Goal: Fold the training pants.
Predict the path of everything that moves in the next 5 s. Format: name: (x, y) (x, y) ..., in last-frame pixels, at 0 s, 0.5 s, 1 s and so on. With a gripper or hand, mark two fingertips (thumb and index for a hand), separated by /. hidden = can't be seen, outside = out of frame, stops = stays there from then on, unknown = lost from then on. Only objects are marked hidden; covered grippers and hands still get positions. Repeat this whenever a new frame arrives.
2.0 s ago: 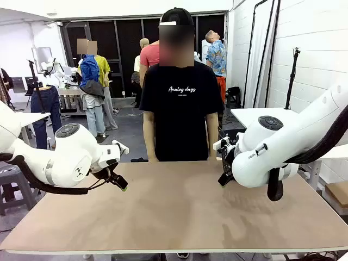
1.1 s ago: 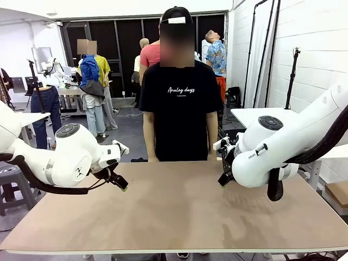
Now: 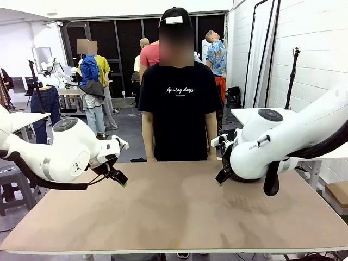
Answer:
gray training pants: hidden (246, 160) (246, 160) (246, 160) (246, 160) (246, 160) (246, 160) (246, 152) (247, 133) (205, 79) (151, 77)
hand on the left: (158, 169)/(154, 176) (159, 169)/(156, 176) (170, 166)/(166, 174) (195, 132)/(196, 138) (219, 124)/(222, 129) (242, 144)/(246, 149) (251, 155)/(254, 160) (247, 144)/(250, 149) (239, 111)/(242, 116) (179, 59)/(183, 62) (147, 57)/(146, 52)
hand on the right: (207, 167)/(210, 175) (209, 167)/(212, 175) outside outside outside outside outside outside outside outside (203, 134)/(206, 144)
robot's left gripper: (125, 185)/(110, 177) (122, 172)/(106, 164) (120, 158)/(104, 149) (119, 156)/(103, 146) (116, 156)/(100, 145) stops
robot's right gripper: (234, 174)/(219, 184) (236, 154)/(222, 164) (237, 144)/(222, 154) (243, 139)/(229, 150) (249, 135)/(236, 148) stops

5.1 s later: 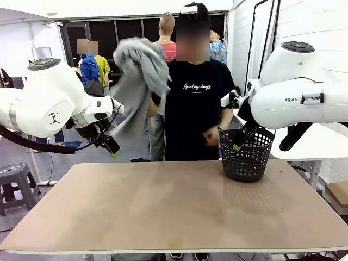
gray training pants: (140, 79) (153, 101) (167, 122) (175, 137) (178, 145) (176, 146) (177, 148) (177, 143) (174, 115) (175, 102) (178, 114)
hand on the left: (142, 59)/(140, 52) (154, 73)/(154, 74) (166, 88)/(167, 96) (163, 101)/(166, 110) (153, 110)/(154, 118) (149, 112)/(148, 120) (151, 118)/(149, 126) (149, 113)/(148, 120) (135, 59)/(137, 70) (129, 32)/(129, 42) (143, 49)/(152, 44)
hand on the right: (203, 134)/(206, 144) (194, 117)/(194, 126) (184, 100)/(182, 108) (188, 106)/(185, 114) (199, 122)/(197, 129) (201, 119)/(199, 125) (198, 121)/(196, 127) (197, 110)/(195, 116) (202, 52)/(199, 58) (208, 25)/(203, 31) (198, 38)/(194, 43)

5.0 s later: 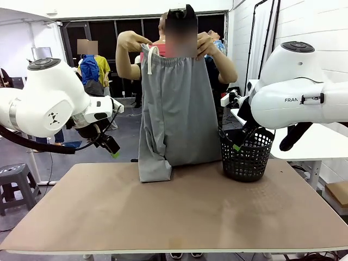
gray training pants: (178, 114) (184, 123) (182, 124) (181, 116) (178, 107) (180, 107) (176, 105) (173, 104) (173, 106) (175, 111) (175, 118)
hand on the left: (143, 49)/(152, 44) (165, 59)/(167, 63) (172, 61)/(178, 62) (165, 58)/(170, 63) (165, 41)/(165, 48) (173, 44)/(175, 50) (172, 36)/(171, 45) (169, 35)/(167, 44) (171, 39)/(169, 48) (175, 51)/(173, 60) (173, 66)/(171, 75)
hand on the right: (198, 38)/(194, 43) (190, 59)/(184, 66) (190, 59)/(184, 66) (193, 48)/(187, 55) (191, 44)/(185, 49) (195, 87)/(192, 93) (198, 120)/(197, 127) (196, 132)/(193, 139) (198, 125)/(201, 137) (192, 87)/(193, 97) (186, 67)/(179, 71)

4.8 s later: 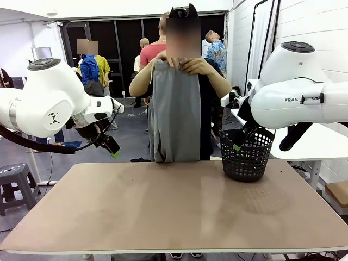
gray training pants: (176, 114) (174, 122) (173, 123) (171, 124) (171, 123) (172, 121) (172, 122) (175, 124) (175, 127) (175, 129) (176, 130)
hand on the left: (179, 59)/(177, 68) (167, 73)/(165, 83) (169, 75)/(167, 85) (170, 77)/(168, 87) (176, 77)/(172, 88) (190, 76)/(174, 89) (189, 70)/(173, 91) (195, 77)/(178, 96) (198, 82)/(177, 100) (203, 88)/(179, 104) (195, 94)/(183, 105)
hand on the right: (186, 59)/(180, 63) (187, 76)/(180, 80) (191, 82)/(187, 87) (195, 87)/(195, 95) (199, 111)/(203, 122) outside outside outside outside outside outside
robot's left gripper: (116, 156)/(100, 145) (116, 156)/(100, 145) (116, 156)/(100, 145) (116, 156)/(100, 145) (116, 156)/(100, 145) (116, 156)/(100, 145) (116, 156)/(100, 145) (116, 156)/(100, 145) (116, 155)/(100, 145) (109, 154)/(103, 136) (108, 160)/(111, 141)
robot's right gripper: (250, 135)/(236, 148) (250, 135)/(236, 148) (250, 135)/(236, 148) (250, 135)/(236, 148) (250, 135)/(236, 148) (250, 135)/(236, 148) (250, 135)/(236, 148) (250, 135)/(236, 148) (249, 135)/(236, 148) (245, 130)/(241, 148) (239, 133)/(242, 151)

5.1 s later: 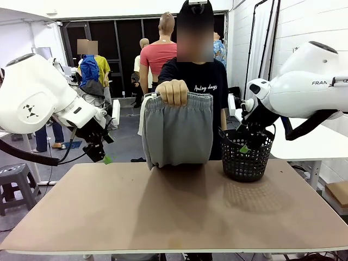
robot's left gripper: (109, 162)/(112, 142) (109, 161)/(113, 141) (115, 161)/(119, 142) (127, 159)/(129, 141) (136, 156)/(137, 138) (141, 154)/(142, 135) (144, 152)/(144, 133) (152, 143)/(152, 124) (153, 142)/(153, 124) (154, 139)/(154, 121) (160, 141)/(160, 124)
robot's right gripper: (239, 133)/(241, 151) (239, 132)/(241, 150) (228, 138)/(228, 155) (222, 140)/(223, 156) (214, 133)/(214, 149) (210, 136)/(212, 151) (206, 132)/(208, 148) (202, 130)/(204, 146) (203, 130)/(205, 146) (198, 128)/(200, 144) (194, 124)/(196, 140)

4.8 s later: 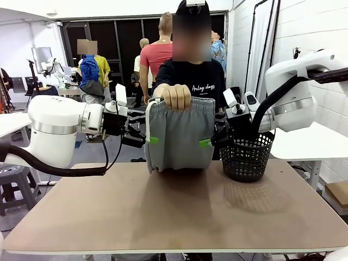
gray training pants: (179, 134) (180, 133) (180, 134) (181, 135) (181, 135) (181, 135) (181, 136) (181, 141) (181, 145) stops
hand on the left: (193, 99)/(187, 109) (194, 99)/(188, 109) (195, 100)/(189, 109) (196, 100)/(189, 110) (197, 100)/(189, 110) (202, 99)/(189, 110) (206, 98)/(187, 112) (197, 92)/(184, 96) (167, 110)/(161, 112) outside outside
robot's left gripper: (158, 141)/(158, 123) (161, 141)/(161, 124) (165, 140)/(164, 124) (170, 139)/(169, 127) (172, 135)/(172, 130) (173, 133)/(173, 133) stops
robot's right gripper: (196, 127)/(198, 143) (192, 122)/(194, 138) (191, 123)/(194, 139) (189, 122)/(191, 135) (186, 128)/(187, 132) stops

